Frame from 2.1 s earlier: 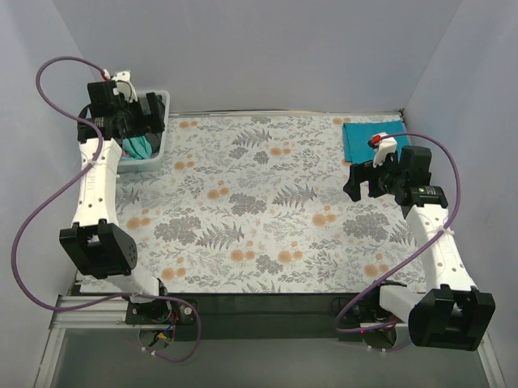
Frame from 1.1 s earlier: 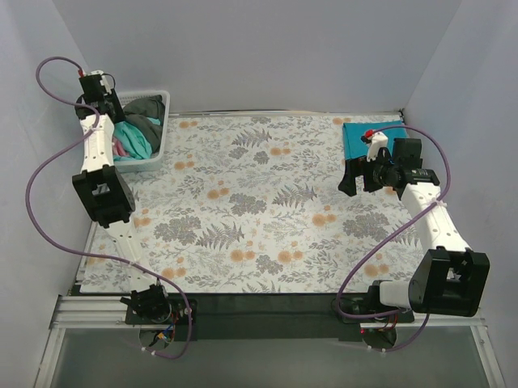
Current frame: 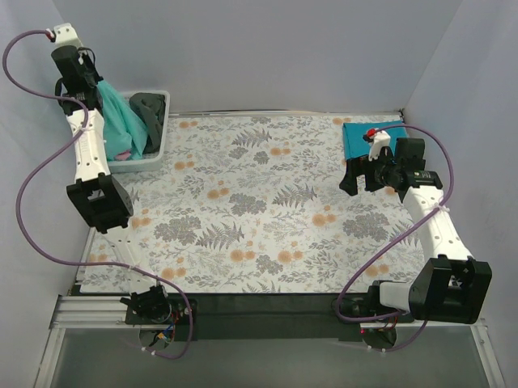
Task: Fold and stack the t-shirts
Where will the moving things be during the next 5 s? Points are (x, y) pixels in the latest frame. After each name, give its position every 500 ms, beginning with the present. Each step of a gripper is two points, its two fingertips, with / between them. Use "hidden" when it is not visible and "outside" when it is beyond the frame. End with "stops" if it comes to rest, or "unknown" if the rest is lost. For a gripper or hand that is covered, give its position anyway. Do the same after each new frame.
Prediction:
turquoise t-shirt: (120, 124) (112, 87) (141, 88) (203, 133) (232, 213) (230, 214) (230, 214) (230, 214) (244, 212) (253, 207) (260, 193)
robot's left gripper: (90, 63)/(90, 63) outside outside (198, 41)/(198, 41) (197, 185)/(198, 184) (223, 156)/(235, 152) (264, 168)/(274, 163) (281, 175)/(293, 172) (297, 179)/(303, 179) (266, 156)/(266, 156) (242, 134)/(242, 134)
robot's right gripper: (341, 183)/(364, 176) (342, 183)/(365, 175) (340, 183)/(363, 175) (340, 182)/(362, 174) (341, 184)/(363, 176) (333, 199)/(346, 196) (320, 211)/(328, 209) (317, 211)/(317, 211) (329, 209)/(329, 209) (350, 209)/(350, 209) (358, 189)/(358, 189)

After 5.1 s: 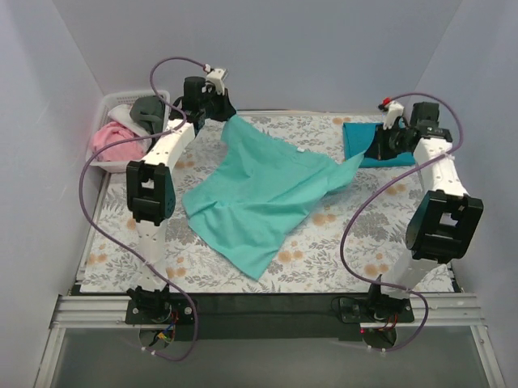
turquoise t-shirt: (261, 191) (301, 97) (268, 165) (267, 176) (265, 185) (265, 186) (262, 193) (261, 203) (264, 209) (265, 215) (265, 217)
robot's left gripper: (242, 111)/(242, 111) (209, 36)/(209, 36) (193, 167)/(194, 167) (203, 172)/(212, 172) (238, 179)/(247, 180) (237, 197)/(237, 197) (202, 224)/(202, 224) (225, 216)/(231, 226) (262, 242)/(263, 244) (222, 271)/(223, 277) (210, 227)/(217, 227)
robot's right gripper: (366, 154)/(366, 154) (412, 85)/(412, 85) (325, 208)/(325, 207) (311, 215)/(319, 195) (299, 174)/(306, 168) (300, 185)/(306, 182) (302, 189)/(306, 186) (306, 205)/(310, 202) (307, 206)/(311, 203) (316, 216)/(319, 214) (320, 185)/(323, 182)

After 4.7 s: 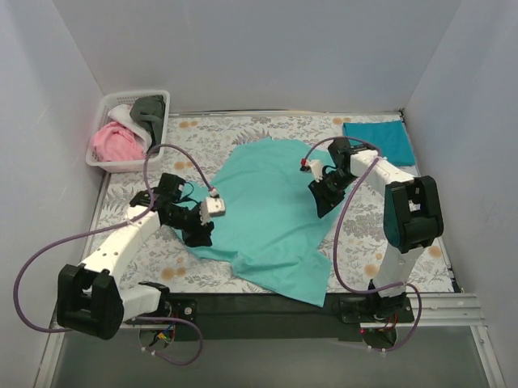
turquoise t-shirt: (265, 217) (265, 217) (249, 220) (248, 215) (248, 213) (248, 213) (249, 208) (249, 209) stops
robot's left gripper: (213, 247)/(217, 250) (207, 226)/(213, 224) (213, 176)/(219, 174) (220, 178)/(227, 175) (220, 181)/(227, 178) (218, 184)/(226, 180) (211, 185)/(217, 182) (211, 182)/(218, 177) (193, 209)/(200, 206) (187, 236)/(194, 234) (193, 174)/(205, 169)
robot's right gripper: (319, 216)/(322, 213) (321, 201)/(323, 199) (307, 259)/(309, 255) (327, 170)/(330, 168) (324, 170)/(329, 168) (324, 174)/(327, 173) (336, 154)/(336, 154) (331, 154)/(343, 146) (318, 209)/(326, 202) (324, 226)/(331, 219) (324, 164)/(338, 154)

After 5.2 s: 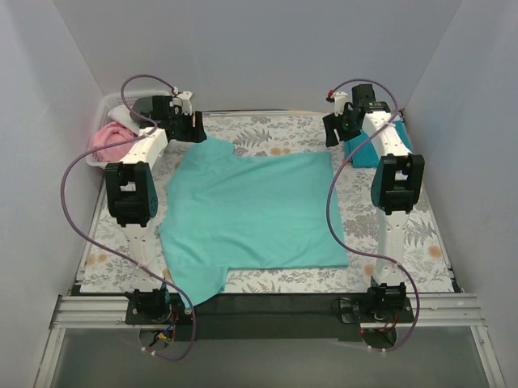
robot's left gripper: (201, 139)/(210, 132) (202, 138)/(211, 130) (204, 140)/(212, 132) (201, 147)/(211, 139) (194, 152)/(200, 147) (197, 142)/(197, 142) (195, 136)/(195, 136) (188, 144)/(188, 144) (190, 176)/(190, 176) (187, 183)/(191, 180) (189, 151)/(196, 147)
robot's right gripper: (327, 143)/(339, 138) (323, 149)/(335, 145) (323, 152)/(332, 150) (326, 153)/(333, 152) (326, 153)/(330, 153) (329, 151)/(329, 151) (331, 145)/(331, 145) (340, 145)/(340, 145) (339, 174)/(339, 174) (334, 184)/(342, 181) (333, 163)/(338, 161)

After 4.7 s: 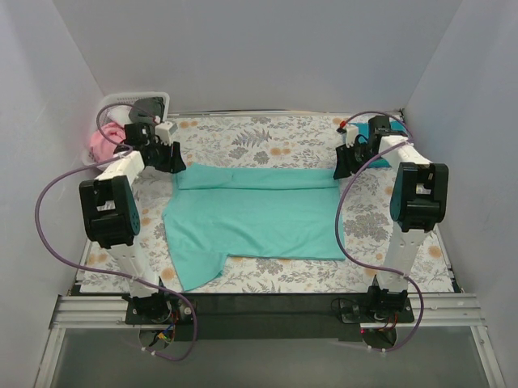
turquoise t-shirt: (248, 217) (248, 217) (248, 217) (248, 217) (248, 217) (249, 217) (251, 211) (254, 200) stops
robot's left gripper: (185, 168)/(191, 164) (196, 161)/(203, 156) (204, 163)/(204, 162) (203, 170)/(203, 170) (201, 213)/(201, 213) (198, 201)/(201, 201) (203, 198)/(207, 197) (204, 184)/(212, 181) (190, 212)/(196, 212) (188, 226)/(194, 227) (189, 238)/(194, 241)
robot's right gripper: (335, 177)/(341, 174) (326, 170)/(331, 168) (324, 174)/(329, 173) (325, 175)/(330, 173) (330, 193)/(334, 191) (327, 182)/(333, 179) (318, 177)/(324, 175) (322, 176)/(335, 166) (333, 234)/(338, 224) (342, 237)/(344, 230) (344, 234)/(344, 234)

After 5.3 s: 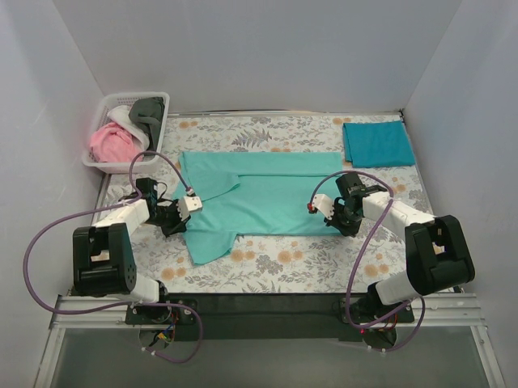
turquoise t-shirt: (255, 197) (255, 195) (256, 190) (256, 185) stops
robot's left gripper: (190, 237)/(190, 237) (187, 234)/(187, 234) (187, 203)/(187, 203) (190, 193)/(190, 193) (190, 188)/(190, 188) (188, 187)/(194, 186) (208, 217)/(215, 218) (208, 223)/(211, 224) (209, 213)/(209, 213) (214, 171)/(214, 171) (205, 152)/(215, 152)
robot's right gripper: (344, 234)/(344, 234) (349, 228)/(349, 228) (347, 200)/(347, 200) (341, 186)/(341, 186) (339, 182)/(339, 182) (335, 183)/(339, 175) (328, 180)/(333, 174) (328, 185)/(332, 179) (328, 185)/(332, 180) stops

